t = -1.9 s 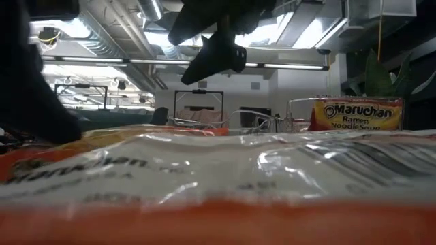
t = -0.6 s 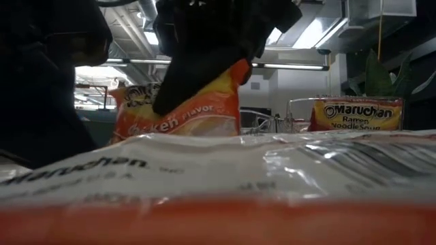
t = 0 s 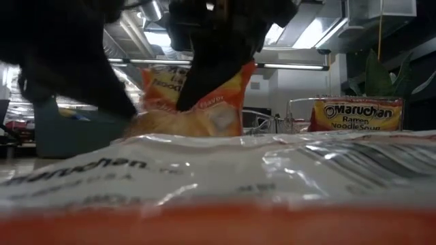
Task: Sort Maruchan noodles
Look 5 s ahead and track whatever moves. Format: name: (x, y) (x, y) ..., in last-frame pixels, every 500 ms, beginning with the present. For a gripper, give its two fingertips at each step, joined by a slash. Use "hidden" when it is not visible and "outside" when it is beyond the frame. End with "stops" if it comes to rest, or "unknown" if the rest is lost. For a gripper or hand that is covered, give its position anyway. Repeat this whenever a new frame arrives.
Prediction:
orange chicken ramen packet: (191, 118) (209, 106) (227, 93) (234, 110) (236, 118) (239, 124) (241, 126) stops
robot's left gripper: (134, 117)/(134, 117) outside outside outside outside outside (150, 1)/(150, 1) (152, 3)/(152, 3) (159, 4)/(159, 4) outside outside
robot's right gripper: (180, 111)/(183, 120) (204, 65)/(208, 69) (220, 95)/(228, 99) (231, 111)/(240, 116) (224, 110)/(240, 119) (247, 104)/(264, 109) (262, 119)/(262, 119) (243, 117)/(243, 118) (247, 81)/(247, 81) (218, 1)/(218, 1) outside

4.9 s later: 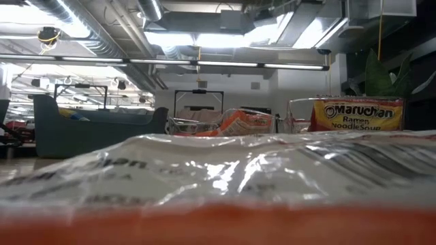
orange chicken ramen packet: (232, 197) (232, 197) (232, 197) (222, 194) (202, 187) (202, 187) (202, 187) (208, 188) (222, 188) (230, 187) (230, 187)
robot's left gripper: outside outside outside outside outside (145, 47)/(145, 47) (153, 38)/(153, 38) (118, 125)/(118, 125) (123, 169)/(123, 169) (118, 197)/(118, 197) (101, 211)/(101, 211)
robot's right gripper: outside outside (367, 48)/(367, 49) (400, 148)/(400, 148) (233, 124)/(233, 124) outside outside outside outside/(258, 38) (271, 51)/(288, 92) (266, 103)/(296, 143)

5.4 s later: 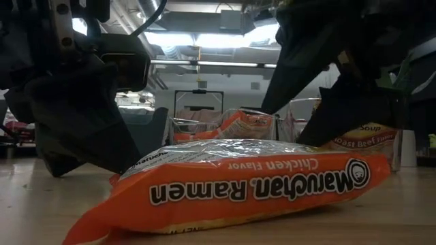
orange chicken ramen packet: (230, 187) (215, 183) (187, 175) (184, 66) (205, 57) (210, 84) (206, 108) (201, 129) (200, 135) stops
robot's left gripper: (101, 214)/(101, 214) (113, 211)/(113, 211) (143, 157)/(143, 157) (150, 52)/(150, 52) outside outside (156, 7)/(156, 7) (154, 8)/(154, 8) outside outside outside
robot's right gripper: (267, 112)/(298, 148) (232, 146)/(268, 195) (240, 159)/(244, 164) (221, 65)/(222, 67) (225, 49)/(225, 50) (234, 78)/(234, 79) (222, 100)/(222, 101) (210, 89)/(217, 96) (205, 55)/(212, 63) (198, 42)/(204, 52) (198, 44)/(204, 53)

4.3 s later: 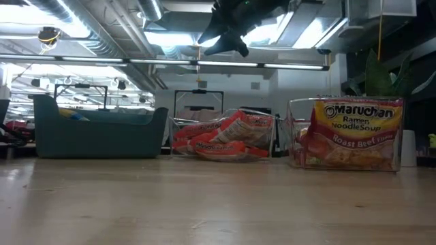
blue soy sauce ramen packet: hidden hidden hidden hidden hidden hidden hidden hidden (49, 162) (98, 161) (118, 161)
robot's left gripper: outside outside outside outside (128, 126)/(128, 126) (131, 2)/(131, 2) outside outside outside (138, 63)/(138, 63) (108, 104)/(108, 104)
robot's right gripper: (199, 44)/(205, 54) (198, 43)/(204, 52) (199, 46)/(205, 55) (199, 46)/(206, 55) (197, 44)/(204, 52) (194, 26)/(199, 38) (191, 9)/(195, 25) (191, 10)/(195, 26) (190, 6)/(194, 22) outside/(199, 12) outside/(192, 3)

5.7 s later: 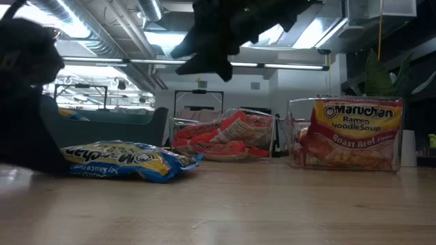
blue soy sauce ramen packet: (119, 161) (119, 161) (124, 156) (123, 138) (129, 133) (135, 134) (135, 135) (132, 127) (120, 77) (119, 35) (136, 59)
robot's left gripper: (64, 169)/(64, 169) (90, 114)/(90, 114) (90, 155)/(90, 155) (72, 176)/(72, 176) (77, 175)/(77, 175) (87, 174)/(87, 174) (92, 170)/(92, 170) (104, 89)/(104, 89) outside outside outside
robot's right gripper: (171, 54)/(176, 69) (157, 36)/(161, 53) (168, 63)/(173, 77) (159, 79)/(165, 103) (147, 53)/(154, 87) (134, 93)/(150, 117) (139, 123)/(148, 136) (143, 128)/(144, 130) (127, 67)/(128, 70) (130, 22)/(131, 25) (144, 60)/(145, 62)

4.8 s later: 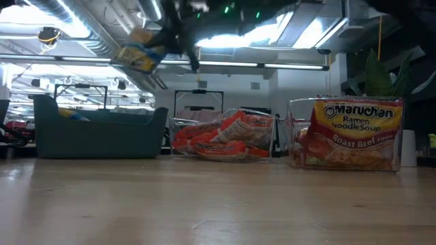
blue soy sauce ramen packet: (140, 52) (130, 71) (120, 89) (126, 116) (128, 129) stops
robot's left gripper: outside outside outside outside outside outside outside outside outside outside (115, 19)/(115, 19)
robot's right gripper: (146, 44)/(147, 46) (141, 76)/(143, 78) (124, 78)/(128, 82) (130, 89)/(140, 95) (151, 47)/(159, 51) outside outside outside outside outside outside/(338, 13)

